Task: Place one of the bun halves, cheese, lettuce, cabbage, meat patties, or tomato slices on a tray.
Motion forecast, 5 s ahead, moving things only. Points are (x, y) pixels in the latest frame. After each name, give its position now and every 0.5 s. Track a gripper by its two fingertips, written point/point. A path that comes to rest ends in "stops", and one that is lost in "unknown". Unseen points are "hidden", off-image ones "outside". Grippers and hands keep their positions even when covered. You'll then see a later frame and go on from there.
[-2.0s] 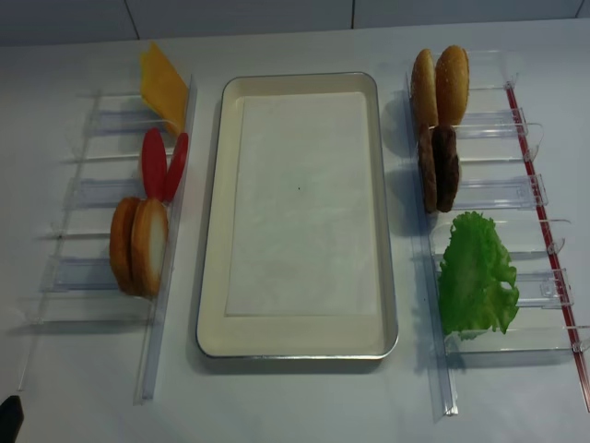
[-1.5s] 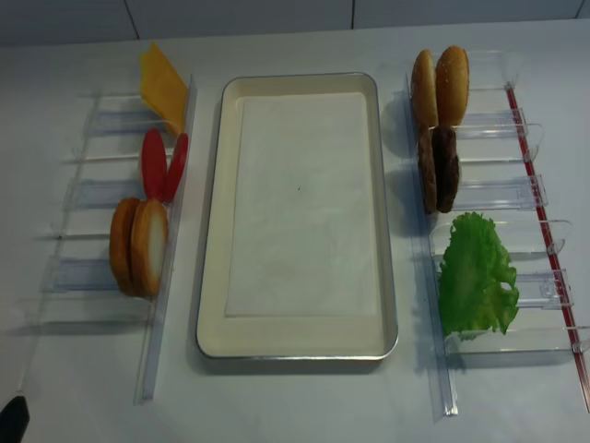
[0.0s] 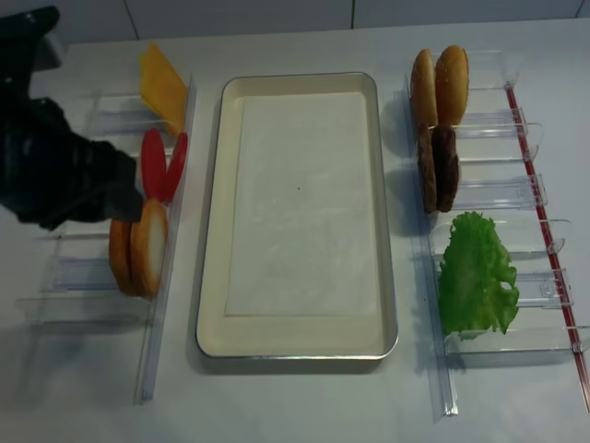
bun half with pale cut face: (149, 247) (149, 247) (149, 247) (149, 247) (149, 247) (150, 247) (148, 246) (148, 240) (148, 213) (223, 219) (287, 224)
brown bun half: (126, 246) (126, 246) (126, 246) (126, 246) (125, 246) (124, 246) (125, 246) (128, 247) (140, 247) stops
black robot gripper: (106, 220)/(139, 220) (116, 220)/(155, 220) (121, 221)/(162, 220) (123, 221)/(165, 221) (126, 226)/(167, 226) (130, 234)/(163, 234) (128, 236)/(153, 237) (127, 230)/(151, 231) (124, 208)/(147, 209) (197, 214)/(217, 212) (260, 220)/(277, 215)

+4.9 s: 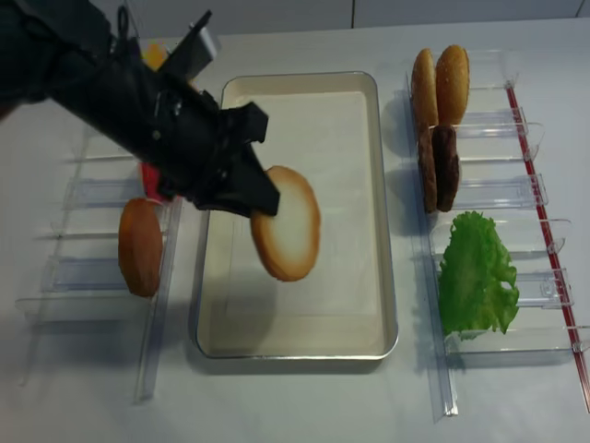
bun half with pale cut face: (286, 223) (296, 227) (305, 232) (302, 241) (296, 250) (294, 253) (293, 256) stops
black robot gripper: (258, 220)/(276, 214) (271, 224)/(287, 218) (281, 228)/(296, 223) (275, 239)/(293, 233) (265, 255)/(291, 244) (227, 235)/(258, 230) (190, 214)/(224, 216) (131, 235)/(170, 250) (46, 309)/(88, 346) (53, 400)/(90, 434) (51, 416)/(88, 441)

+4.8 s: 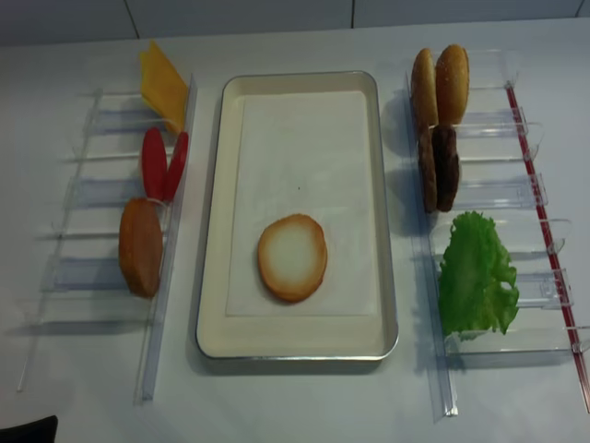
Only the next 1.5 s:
black robot gripper: (56, 418)/(92, 441) (44, 413)/(81, 441) (45, 412)/(82, 441) (47, 407)/(84, 441)

